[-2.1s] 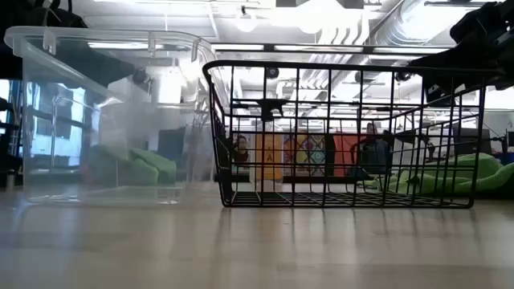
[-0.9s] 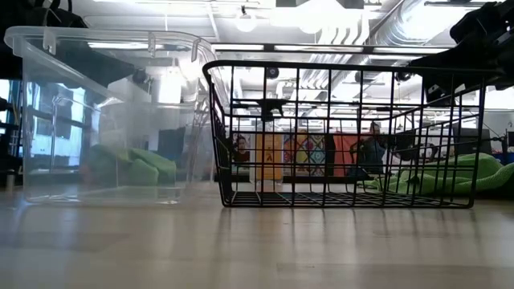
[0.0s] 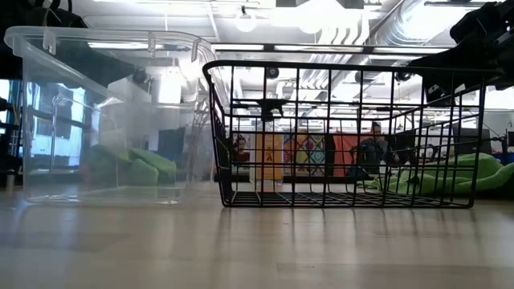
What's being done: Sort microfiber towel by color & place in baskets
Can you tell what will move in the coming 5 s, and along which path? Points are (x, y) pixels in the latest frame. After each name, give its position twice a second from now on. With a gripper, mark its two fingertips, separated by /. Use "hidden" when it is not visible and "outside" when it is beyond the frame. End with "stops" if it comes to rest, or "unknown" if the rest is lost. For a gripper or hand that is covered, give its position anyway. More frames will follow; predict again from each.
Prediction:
robot's right gripper: (409, 68)/(409, 68) (409, 68)/(409, 68) (409, 68)/(408, 68) (408, 68)/(408, 68) (402, 61)/(402, 61) (406, 12)/(406, 12) outside (385, 28)/(398, 33) (424, 103)/(442, 102) (433, 138)/(456, 138) (417, 160)/(443, 158)

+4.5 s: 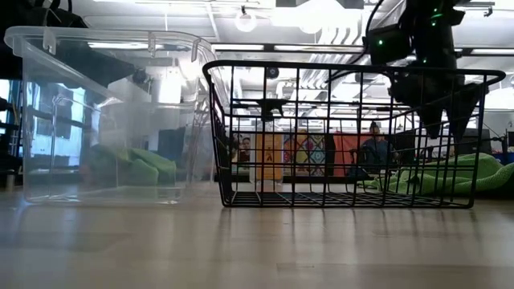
green microfiber towel: (442, 172) (441, 172) (441, 172) (440, 173) (432, 162) (423, 152) (370, 100) (332, 59) (315, 37) (299, 15) (299, 5)
robot's left gripper: (135, 70)/(135, 70) (135, 70)/(135, 70) (135, 70)/(135, 70) (135, 70)/(135, 70) (135, 70)/(135, 70) (135, 70)/(135, 70) (135, 70)/(135, 70) (135, 66)/(135, 66) outside outside outside
robot's right gripper: (433, 138)/(456, 138) (417, 160)/(443, 158) (409, 171)/(435, 169) (419, 177)/(434, 176) (427, 167)/(428, 166) (408, 125)/(408, 125) (361, 54)/(361, 54) (345, 38)/(345, 38) (337, 23)/(337, 23) outside outside

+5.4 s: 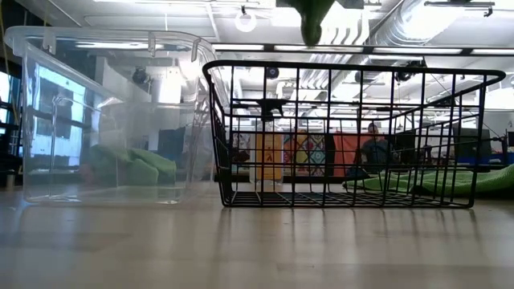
green microfiber towel: (312, 5) (320, 65) (330, 146) (334, 158) (335, 162) stops
robot's left gripper: outside outside outside outside outside outside outside outside (163, 57)/(174, 50) (132, 114)/(146, 113) (122, 144)/(136, 145)
robot's right gripper: outside (318, 25)/(318, 25) (322, 102)/(322, 102) (323, 128)/(333, 133) (336, 99)/(350, 114) outside/(337, 19) outside outside outside outside outside/(305, 0)

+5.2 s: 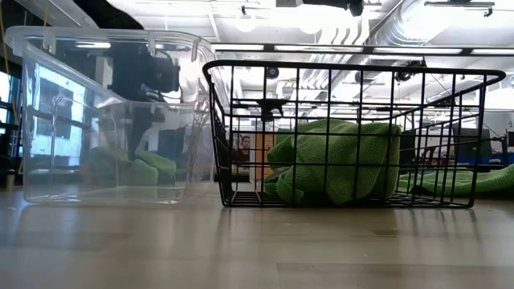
green microfiber towel: (132, 167) (131, 167) (137, 147) (156, 95) (181, 32) (202, 2) hidden (258, 3) (331, 38) (346, 128) (349, 139)
robot's left gripper: (117, 152)/(132, 155) (119, 155)/(128, 156) (133, 127)/(133, 127) (147, 70)/(148, 70) (168, 8)/(168, 8) outside outside outside (323, 4)/(323, 4) (323, 103)/(324, 102) (308, 106)/(316, 89)
robot's right gripper: outside/(305, 0) outside/(305, 1) outside/(306, 3) outside/(306, 3) outside/(306, 3) outside outside outside outside outside outside

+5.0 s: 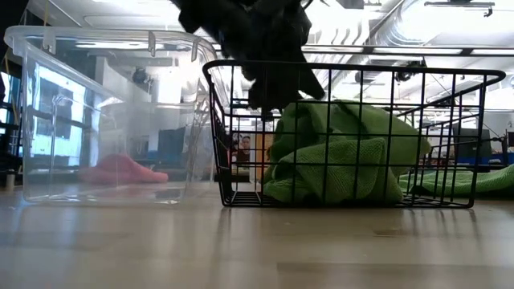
robot's left gripper: (309, 108)/(317, 91) (288, 56)/(293, 34) outside outside outside outside outside outside outside outside outside

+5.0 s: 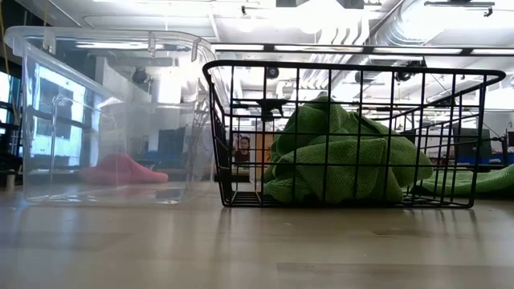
green microfiber towel: (350, 144) (350, 144) (350, 144) (350, 144) (350, 144) (350, 144) (361, 160) (368, 170) stops
grey microfiber towel: hidden hidden hidden hidden (304, 5) (338, 40) (345, 106) (344, 136) (345, 134) (348, 128) (348, 128)
robot's right gripper: outside outside outside outside outside (328, 13)/(328, 13) (332, 115)/(333, 116) (323, 169)/(328, 170) (313, 139)/(343, 149) (317, 73)/(336, 85) (388, 63)/(398, 72)

